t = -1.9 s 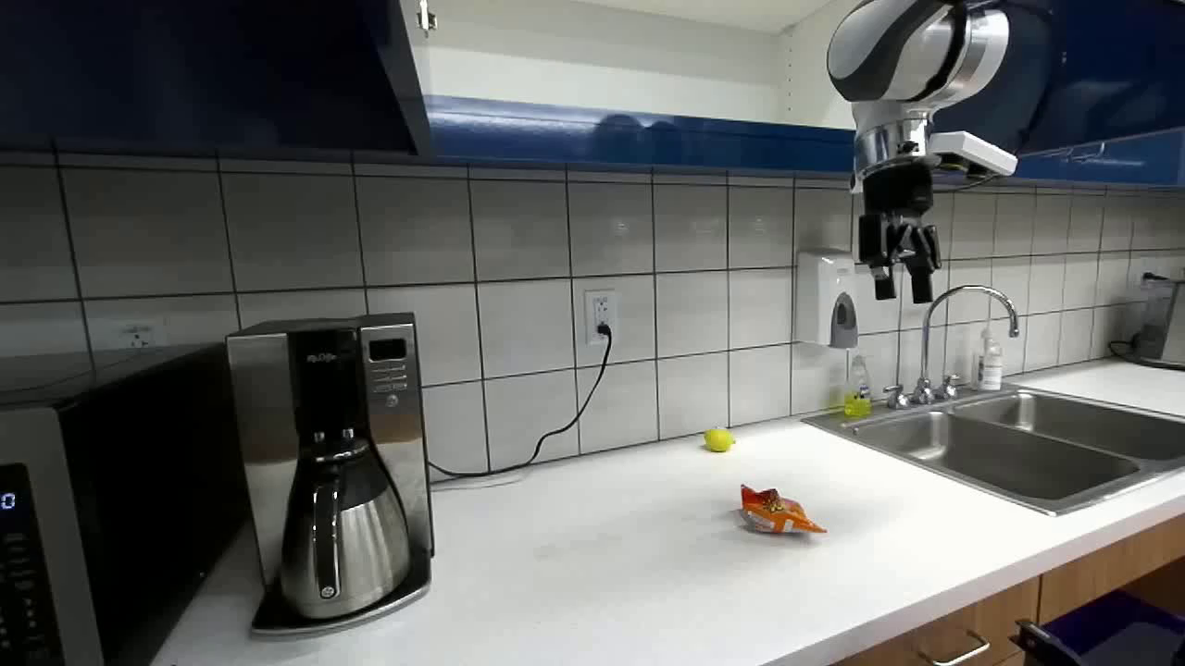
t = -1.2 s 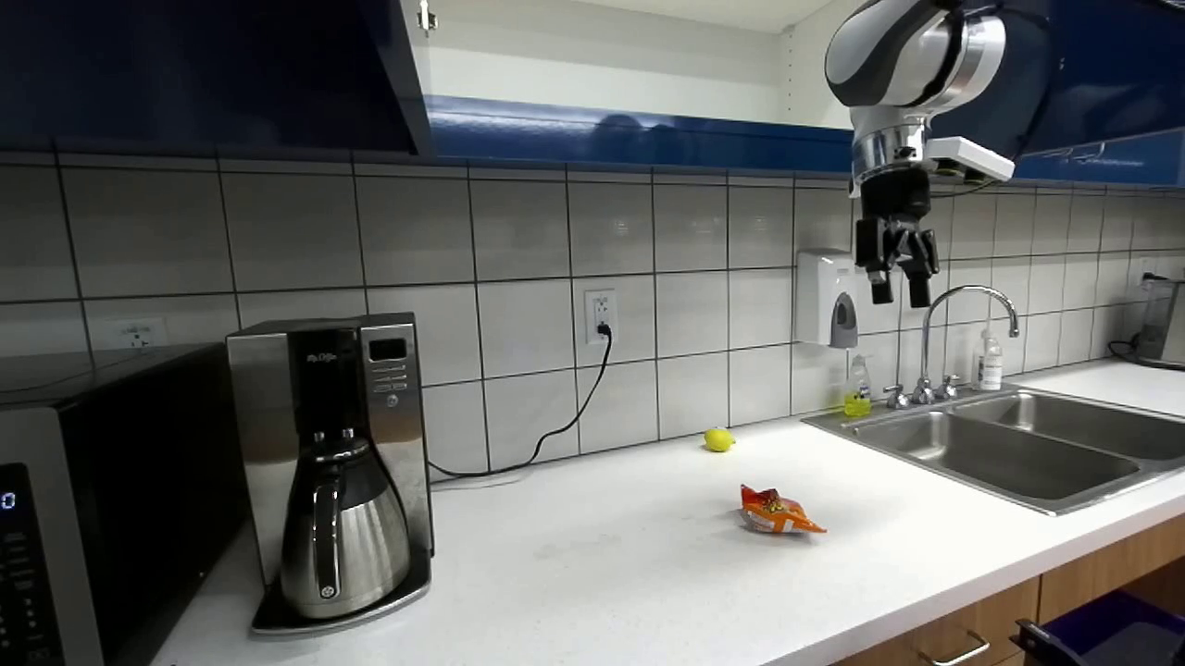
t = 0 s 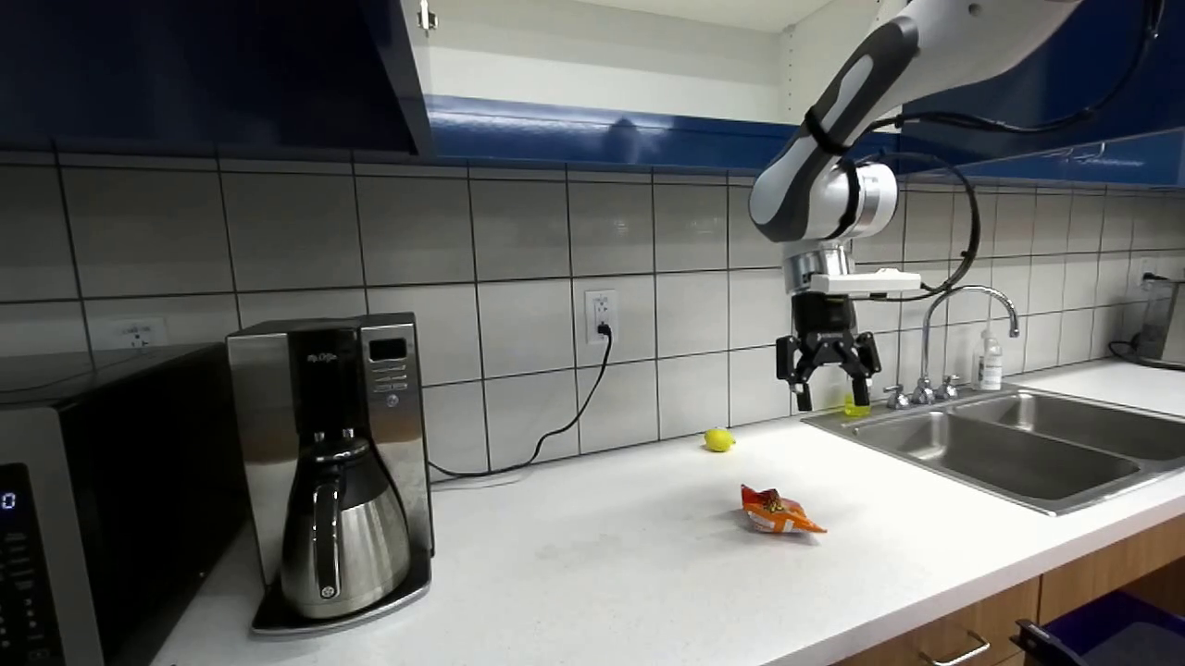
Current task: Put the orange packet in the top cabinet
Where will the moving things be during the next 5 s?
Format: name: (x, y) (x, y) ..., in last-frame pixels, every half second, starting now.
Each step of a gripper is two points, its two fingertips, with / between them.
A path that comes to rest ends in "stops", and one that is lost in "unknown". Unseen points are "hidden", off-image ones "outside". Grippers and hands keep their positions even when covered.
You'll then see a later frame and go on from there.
orange snack packet: (779, 512) (779, 512) (779, 512) (779, 512) (779, 512) (779, 512) (780, 512) (777, 512) (773, 511) (768, 504) (766, 492)
gripper: (860, 406)/(810, 411) (851, 441)/(799, 447) (820, 458)/(769, 462) (804, 472)/(754, 476) (801, 483)/(751, 487) (804, 496)/(754, 498) (806, 500)/(754, 502) (791, 509)/(765, 510) (774, 505)/(774, 505) (771, 502)/(771, 502) (764, 485)/(764, 485)

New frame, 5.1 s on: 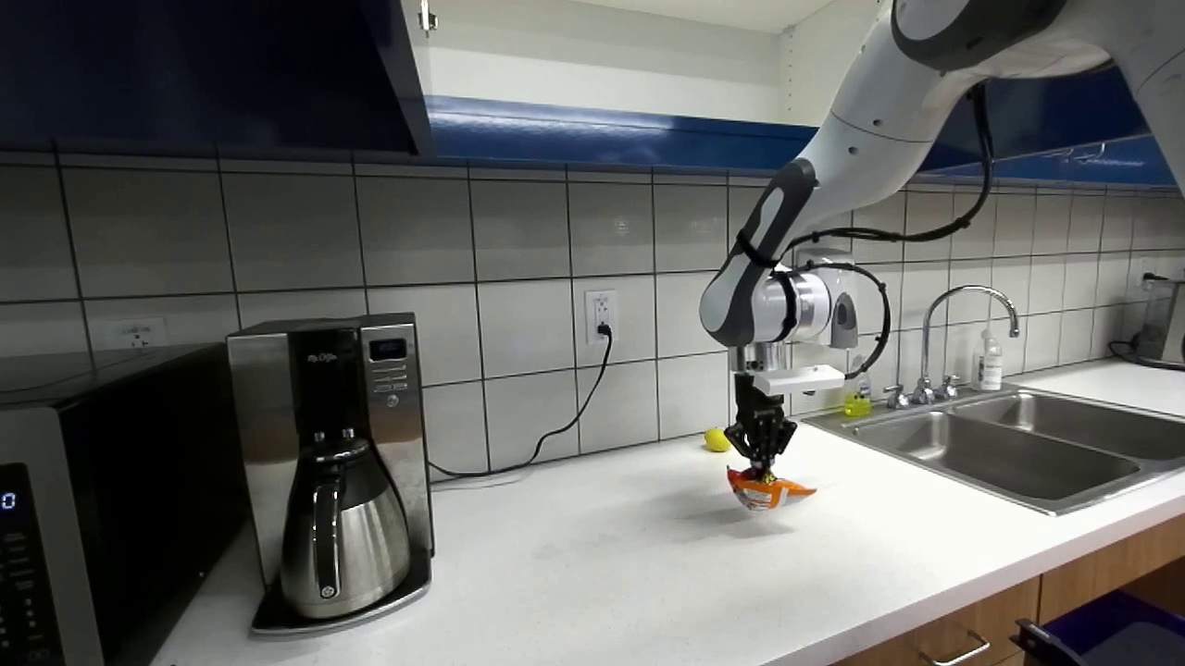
orange snack packet: (767, 490) (784, 484) (808, 470) (832, 417) (843, 313) (850, 197) (828, 80) (783, 27) (741, 33) (714, 58) (698, 86)
gripper: (764, 483)/(764, 483) (779, 477)/(778, 477) (801, 464)/(801, 464) (826, 413)/(826, 414) (851, 330)/(851, 330) (848, 192)/(848, 192) (824, 73)/(824, 73) (781, 13)/(781, 13) (735, 22)/(734, 22) (704, 55)/(704, 55) (691, 86)/(691, 86)

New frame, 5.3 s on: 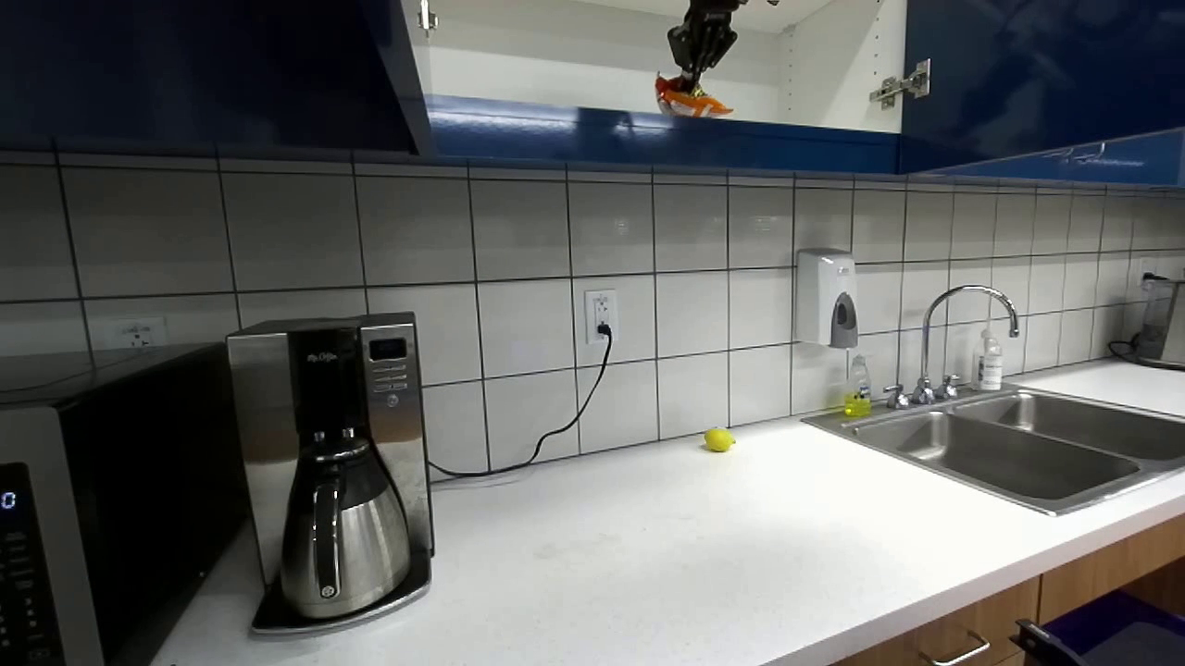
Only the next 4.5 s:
gripper: (688, 95)/(687, 95) (682, 101)/(682, 101) (687, 102)/(674, 104) (705, 84)/(671, 89) (713, 72)/(675, 77) (728, 64)/(689, 67) (751, 68)/(711, 62) (815, 90)/(775, 76) (842, 151)/(802, 141) (835, 214)/(799, 211)

